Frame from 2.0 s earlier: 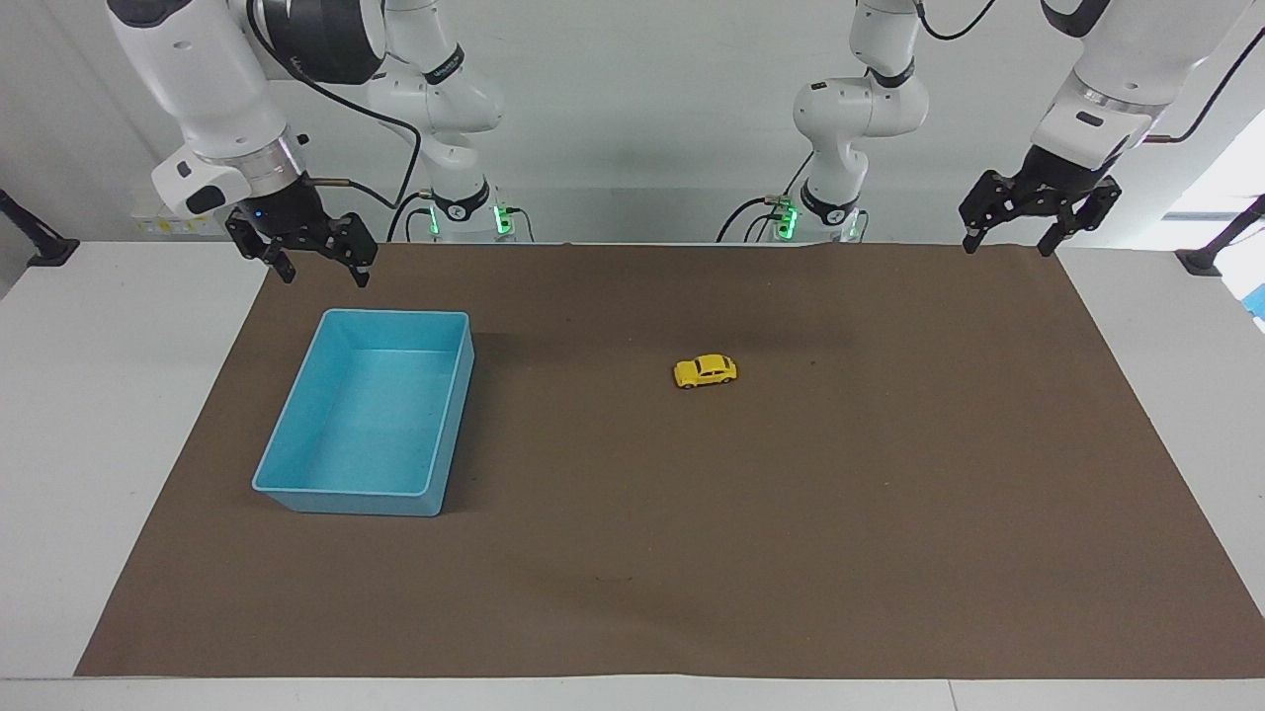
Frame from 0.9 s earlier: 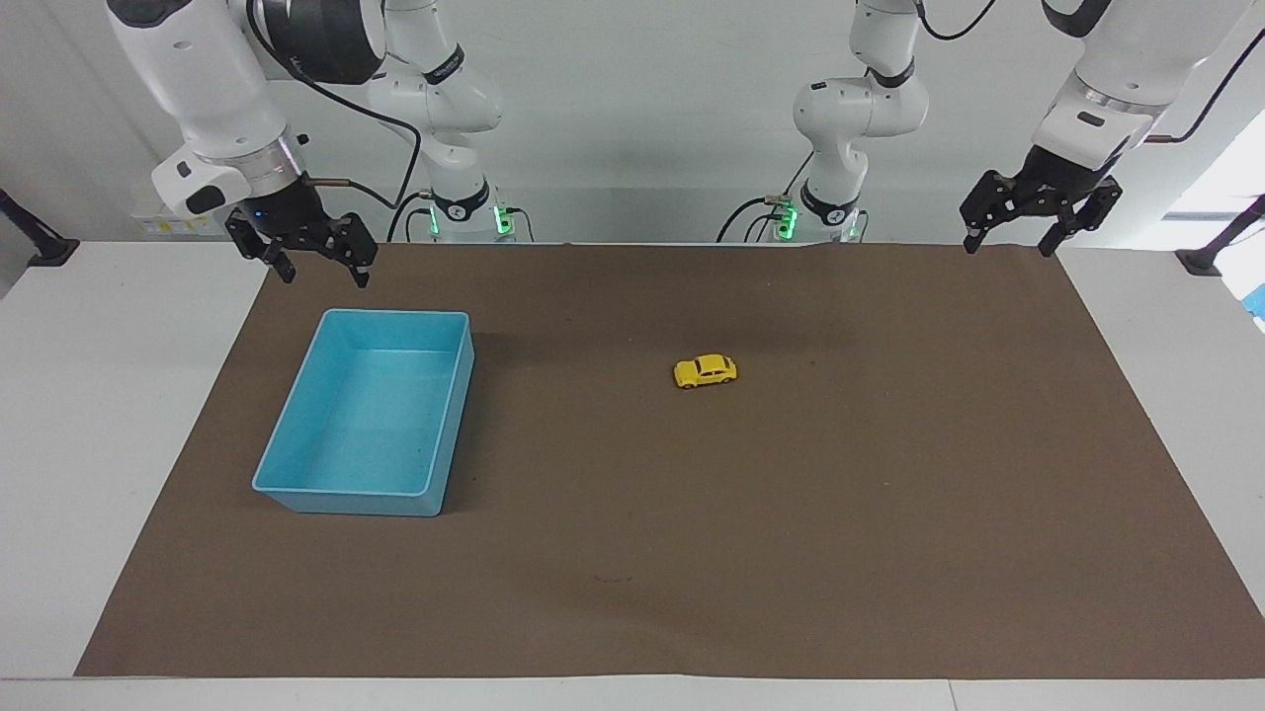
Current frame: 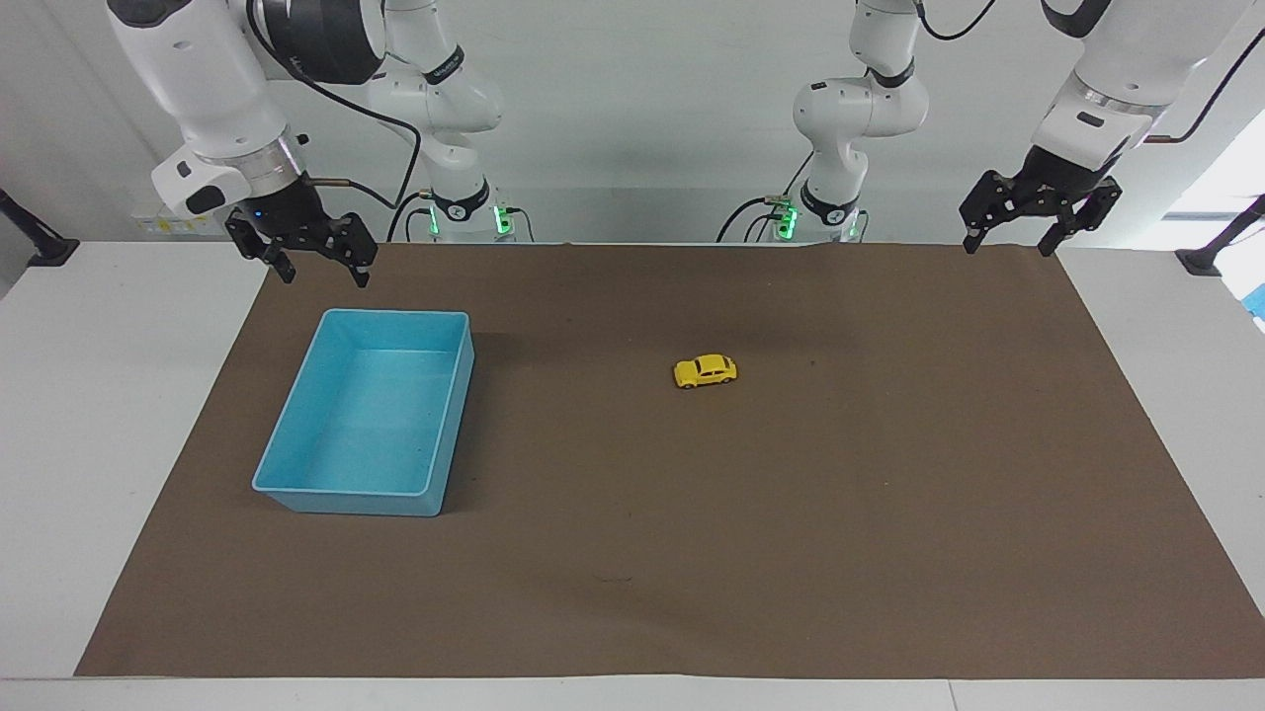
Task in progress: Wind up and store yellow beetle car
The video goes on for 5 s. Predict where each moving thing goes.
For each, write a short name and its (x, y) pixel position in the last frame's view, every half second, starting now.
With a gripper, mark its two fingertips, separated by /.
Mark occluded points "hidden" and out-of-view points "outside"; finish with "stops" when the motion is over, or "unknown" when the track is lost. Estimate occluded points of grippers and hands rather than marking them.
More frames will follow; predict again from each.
robot's left gripper: (974, 248)/(1043, 249) (971, 250)/(1040, 252) (961, 262)/(1025, 259) (943, 293)/(998, 279) (936, 306)/(987, 288) (935, 316)/(976, 289) (917, 337)/(936, 297) (900, 370)/(888, 322) (823, 384)/(799, 338) (743, 396)/(717, 354) (717, 392)/(693, 353)

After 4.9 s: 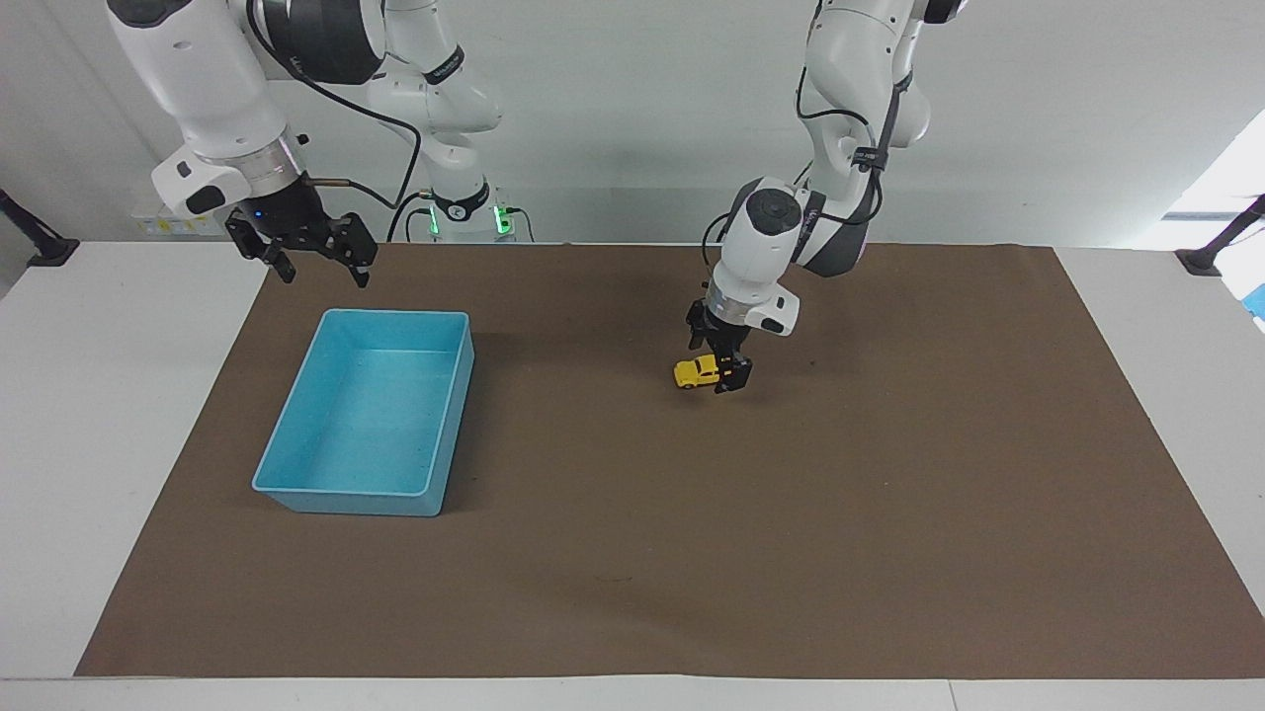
yellow toy beetle car: (706, 369) (706, 369) (706, 369) (706, 369) (706, 373) (713, 371) (748, 368) (783, 367) (792, 370) (767, 382) (623, 432)
robot's left gripper: (720, 392)/(695, 352) (717, 400)/(693, 361) (717, 397)/(693, 358) (721, 395)/(697, 357) (712, 385)/(701, 366) (718, 384)/(708, 365) (756, 380)/(745, 360) (795, 379)/(782, 360) (803, 382)/(789, 360) (828, 400)/(799, 357) (829, 403)/(800, 359)

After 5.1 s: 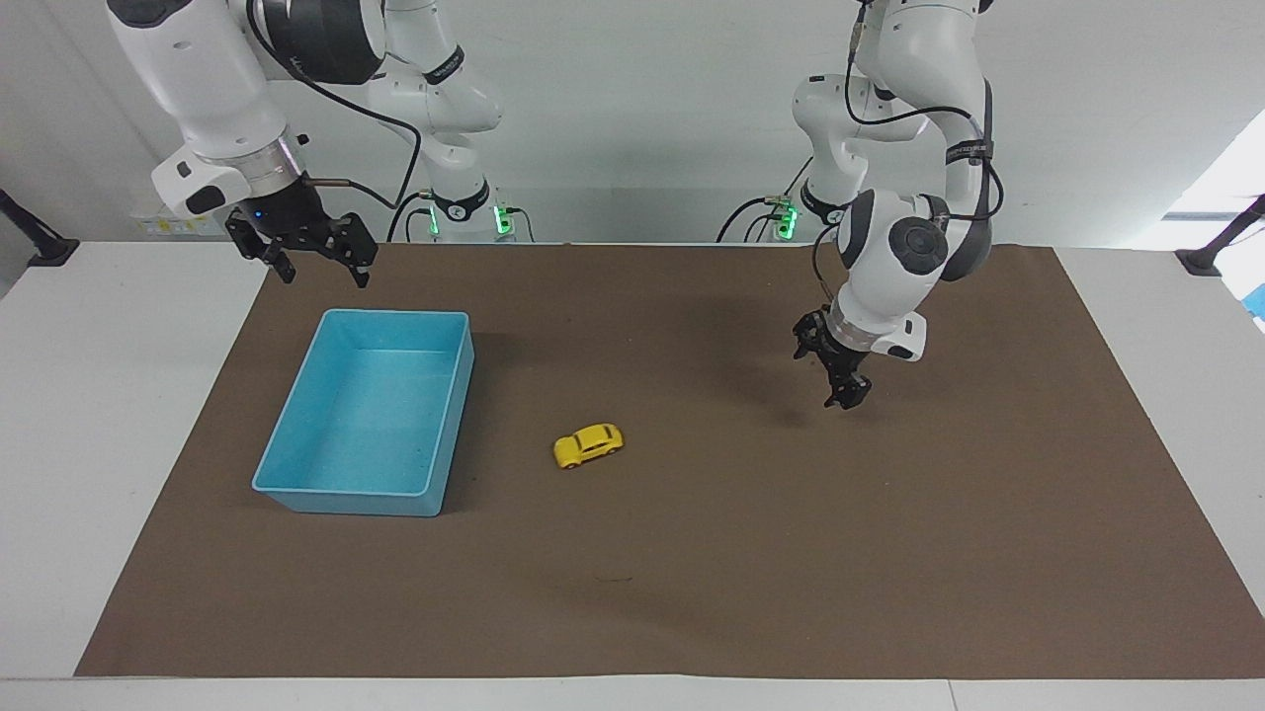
yellow toy beetle car: (587, 444) (484, 491) (479, 493) (478, 494) (478, 494) (478, 494) (478, 494) (478, 494) (478, 494) (478, 490) (484, 481)
robot's left gripper: (831, 404)/(801, 361) (844, 415)/(816, 369) (856, 423)/(834, 375) (875, 426)/(855, 377) (887, 425)/(878, 377) (924, 410)/(934, 369) (929, 386)/(971, 363) (929, 336)/(991, 332) (942, 278)/(1008, 275) (942, 263)/(1009, 262) (944, 260)/(1012, 262)
robot's right gripper: (293, 277)/(361, 282) (293, 277)/(361, 282) (277, 276)/(344, 282) (294, 279)/(362, 283) (321, 318)/(383, 331) (355, 346)/(404, 376) (389, 378)/(419, 423) (422, 409)/(429, 461) (469, 435)/(467, 486) (474, 455)/(478, 502) (483, 467)/(486, 490)

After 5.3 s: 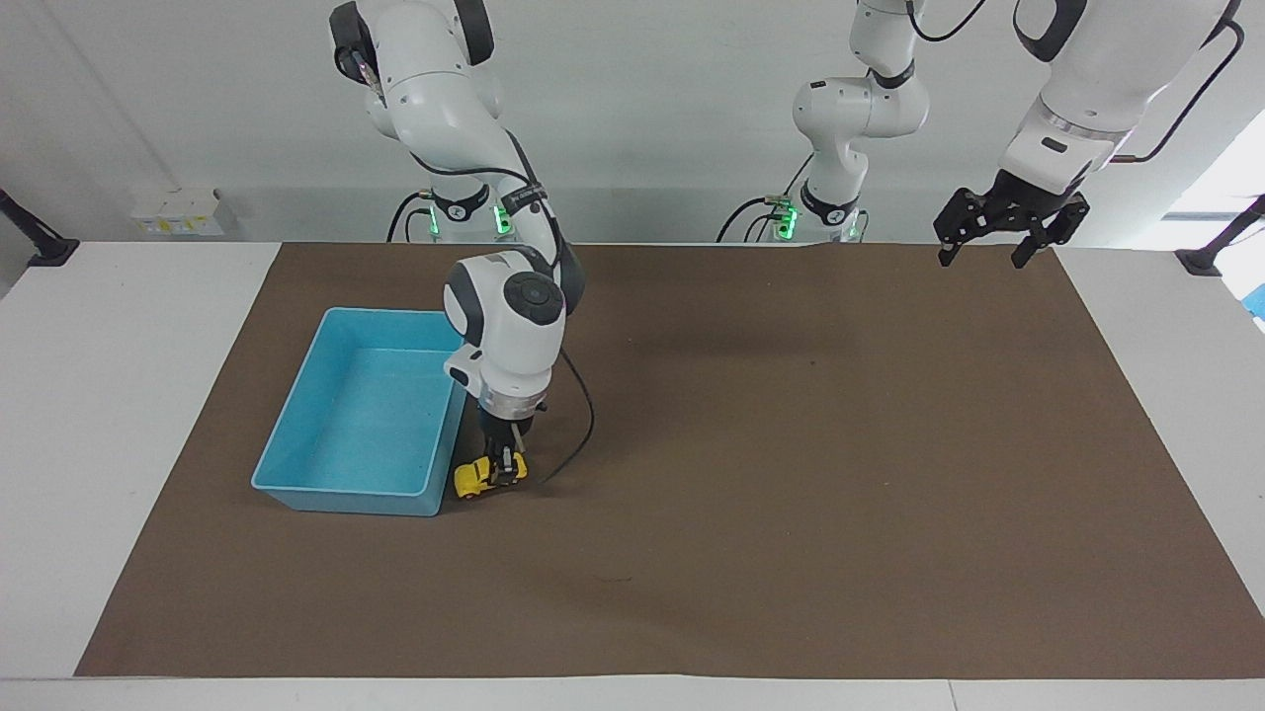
yellow toy beetle car: (490, 474) (494, 433) (456, 415) (419, 402) (391, 395) (378, 394) (382, 397) stops
robot's right gripper: (489, 457)/(493, 481) (493, 417)/(497, 441) (451, 398)/(463, 420) (419, 378)/(441, 396) (380, 380)/(406, 391) (364, 377)/(390, 382) (378, 384)/(402, 389) (373, 390)/(397, 394) (375, 391)/(403, 396) (351, 377)/(404, 384) (323, 357)/(383, 359)

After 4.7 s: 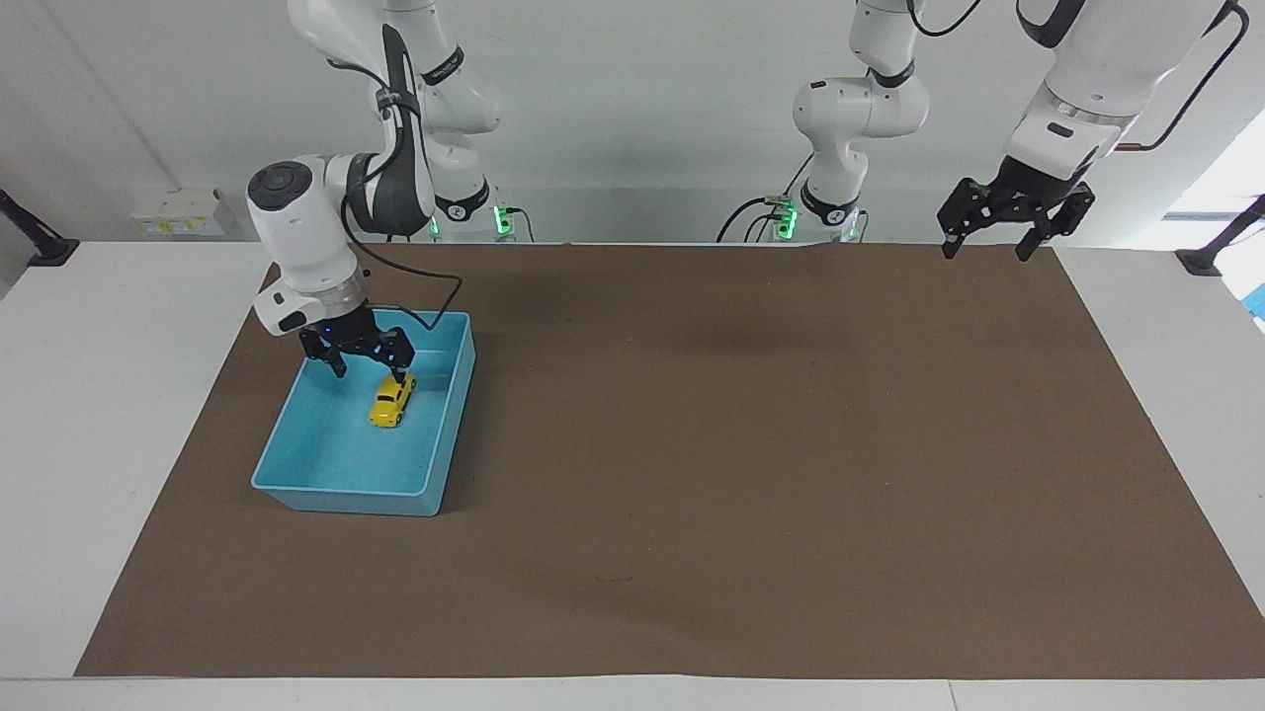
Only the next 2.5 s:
robot's right gripper: (342, 373)/(397, 377) (315, 341)/(376, 344) (316, 302)/(381, 305) (304, 265)/(372, 267) stops

